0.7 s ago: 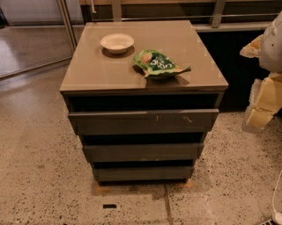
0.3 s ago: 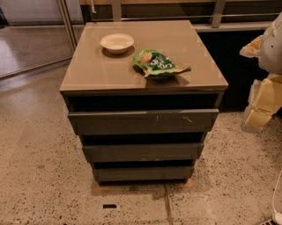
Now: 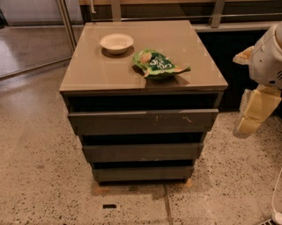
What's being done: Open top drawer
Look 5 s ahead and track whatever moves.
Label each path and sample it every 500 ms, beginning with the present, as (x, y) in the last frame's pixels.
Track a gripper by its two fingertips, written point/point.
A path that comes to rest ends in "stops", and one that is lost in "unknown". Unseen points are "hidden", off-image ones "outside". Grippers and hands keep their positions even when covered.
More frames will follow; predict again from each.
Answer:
robot gripper: (234, 60)/(240, 136) (214, 73)/(218, 143) (199, 86)/(203, 148) (191, 95)/(196, 151) (192, 96)/(197, 152) (188, 98)/(192, 151) (183, 100)/(187, 150) (183, 100)/(185, 147) (181, 98)/(182, 143) (179, 101)/(180, 143) (178, 103)/(178, 144)

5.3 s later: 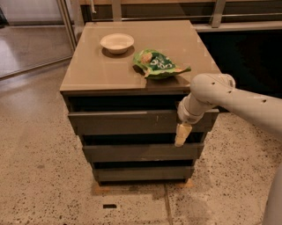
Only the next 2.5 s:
gray top drawer: (143, 120) (143, 120) (143, 121) (143, 122) (143, 125) (144, 126)
robot gripper: (178, 104)/(178, 145) (178, 105)/(180, 146) (179, 106)/(182, 148) (180, 108)/(185, 150) (181, 111)/(186, 153) (181, 112)/(187, 153)

